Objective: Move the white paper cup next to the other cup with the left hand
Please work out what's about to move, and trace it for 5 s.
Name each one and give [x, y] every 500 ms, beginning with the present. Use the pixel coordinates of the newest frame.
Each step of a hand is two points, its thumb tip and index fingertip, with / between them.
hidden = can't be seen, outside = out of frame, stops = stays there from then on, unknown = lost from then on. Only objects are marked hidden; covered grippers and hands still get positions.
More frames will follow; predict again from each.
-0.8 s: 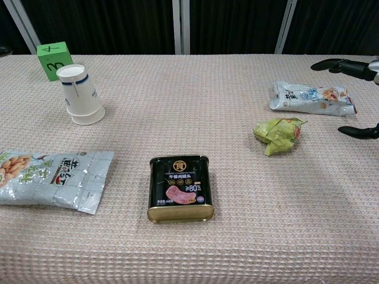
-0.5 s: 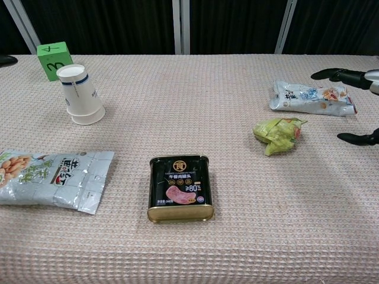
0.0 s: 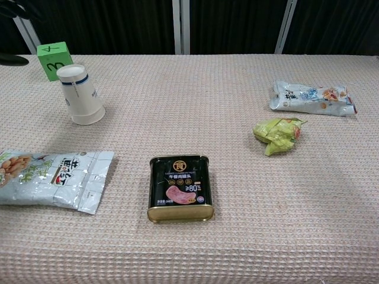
white paper cup with blue stripe: [80, 91] [80, 91] [80, 91] [80, 91] [79, 90] [69, 73] [88, 30] [125, 83] [118, 94] [113, 102] [113, 101]
left robot hand: [28, 62]/[44, 18] [53, 71]/[69, 38] [68, 80]/[84, 56] [72, 81]/[87, 65] [71, 78]/[85, 66] [59, 60]/[70, 43] [73, 12]/[87, 0] [118, 72]/[134, 59] [114, 83]/[129, 71] [110, 93]/[125, 80] [93, 79]/[107, 52]

